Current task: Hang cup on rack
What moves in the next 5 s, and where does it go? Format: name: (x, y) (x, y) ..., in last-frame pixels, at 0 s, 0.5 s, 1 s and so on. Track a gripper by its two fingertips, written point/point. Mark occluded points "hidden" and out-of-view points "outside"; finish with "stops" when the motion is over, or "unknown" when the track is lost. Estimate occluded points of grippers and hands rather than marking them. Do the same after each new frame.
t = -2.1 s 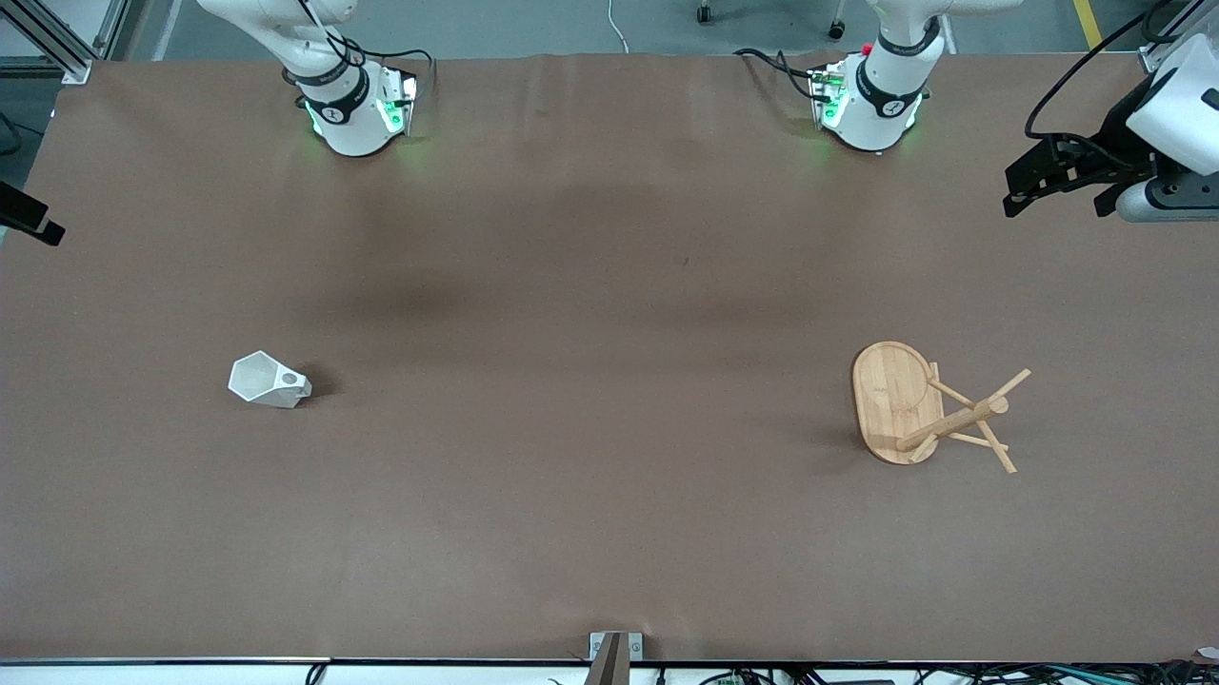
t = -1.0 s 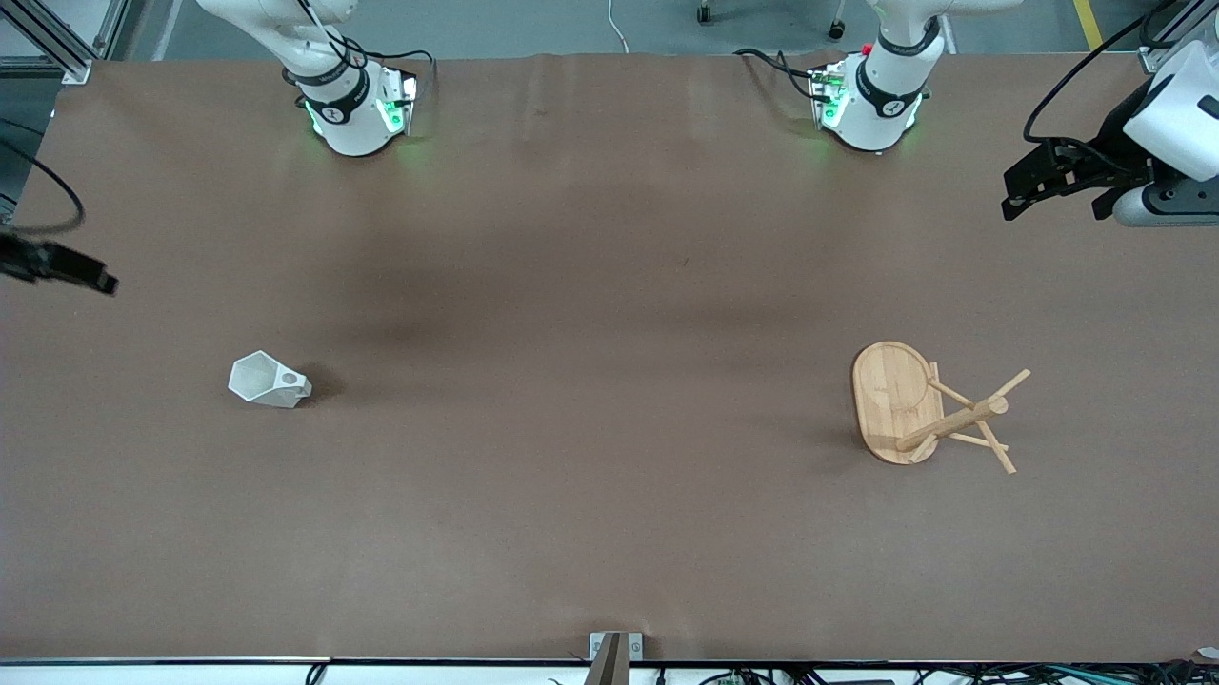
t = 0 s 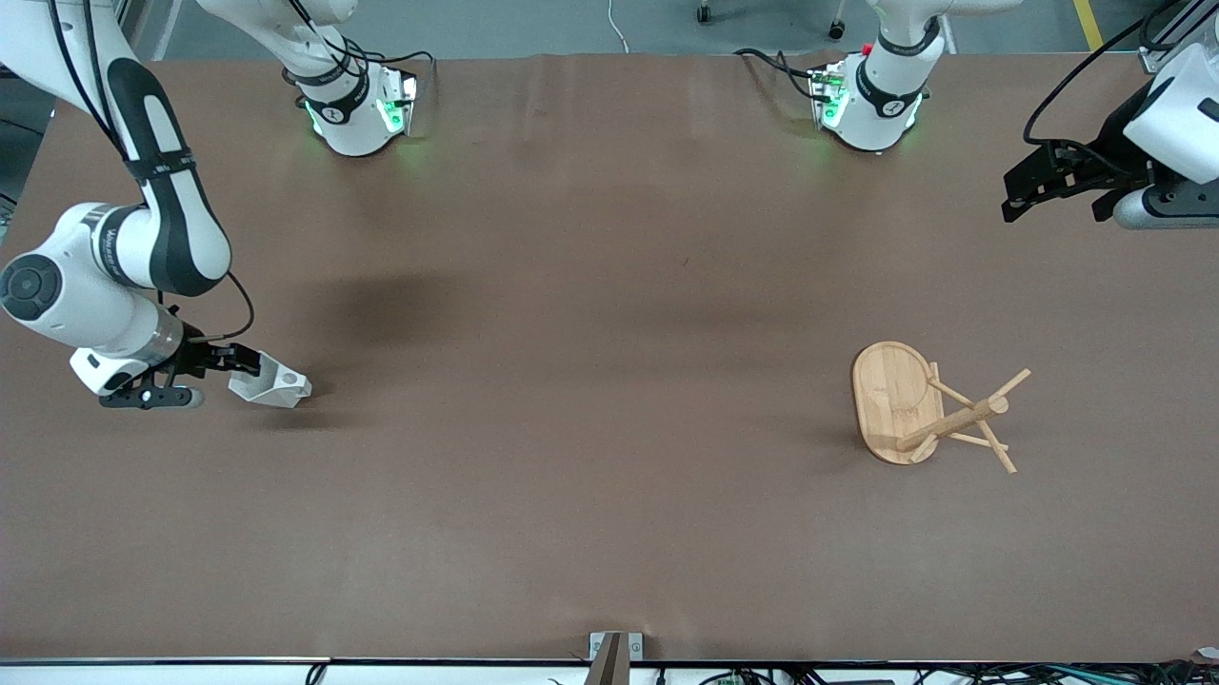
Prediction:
white faceted cup: (269, 381) (270, 381) (271, 378) (293, 359) (409, 322) (539, 275) (611, 236) (620, 224) (626, 217) stops
robot's left gripper: (1009, 215)/(1092, 214) (986, 210)/(1070, 212) (986, 215)/(1069, 214) (987, 219)/(1070, 217) (991, 206)/(1077, 232) (915, 168)/(975, 225) (823, 121)/(858, 192) (741, 120)/(765, 192) (690, 137)/(714, 208) (666, 143)/(689, 213) (655, 166)/(679, 232)
robot's right gripper: (200, 371)/(251, 369) (228, 376)/(258, 375) (242, 378)/(245, 378) (251, 358)/(253, 358) (391, 320)/(393, 320) (538, 274)/(539, 274) (598, 234)/(599, 233) (604, 227)/(604, 226) (611, 219)/(611, 218) stops

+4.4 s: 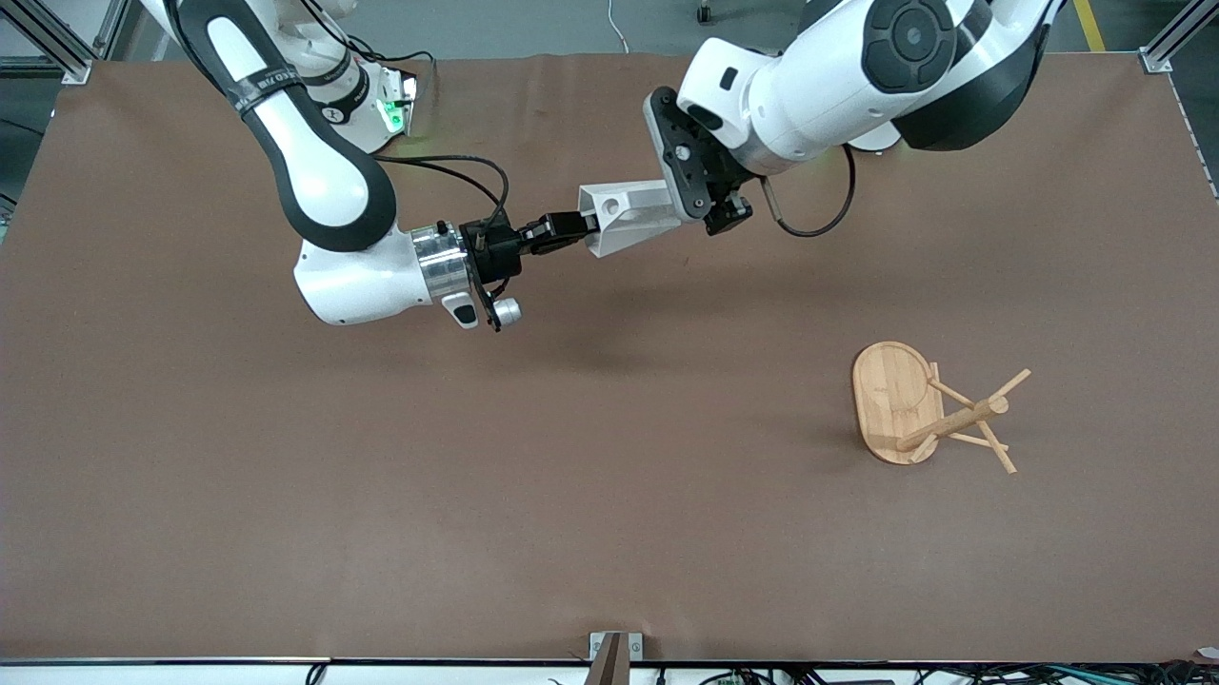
white faceted cup: (629, 215) (629, 215) (629, 215) (629, 215) (629, 215) (670, 245) (744, 297) (818, 343) (886, 357) (901, 368) (913, 373)
robot's left gripper: (669, 144)/(692, 213) (658, 164)/(682, 230) (646, 167)/(672, 232) (640, 173)/(667, 237) (640, 181)/(660, 230) (645, 185)/(666, 234) (715, 244)/(746, 287) (824, 304)/(862, 335) (877, 318)/(917, 339) (890, 331)/(930, 348) (903, 336)/(943, 353)
robot's right gripper: (611, 218)/(612, 218) (612, 218)/(613, 217) (613, 217)/(613, 216) (613, 217)/(613, 216) (613, 215)/(613, 214) (611, 217)/(615, 214) (555, 257)/(568, 250) (373, 306)/(401, 312) (165, 341)/(224, 350) (44, 283)/(115, 299) outside/(60, 249)

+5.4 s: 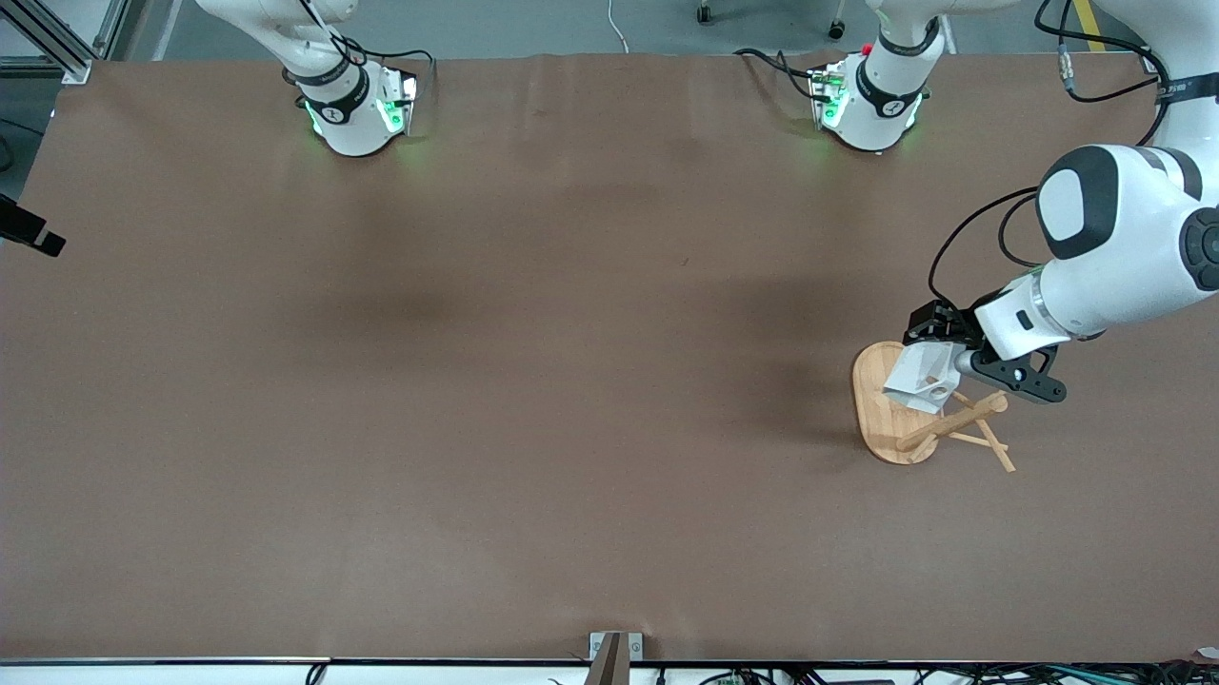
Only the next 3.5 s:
white faceted cup: (924, 377) (928, 387) (931, 398) (931, 413) stops
robot's left gripper: (909, 340)/(949, 356) (913, 343)/(952, 358) (924, 341)/(972, 357) (931, 333)/(985, 351) (929, 288)/(995, 295) (956, 246)/(1032, 252) (983, 228)/(1065, 235) (1001, 201)/(1086, 205)

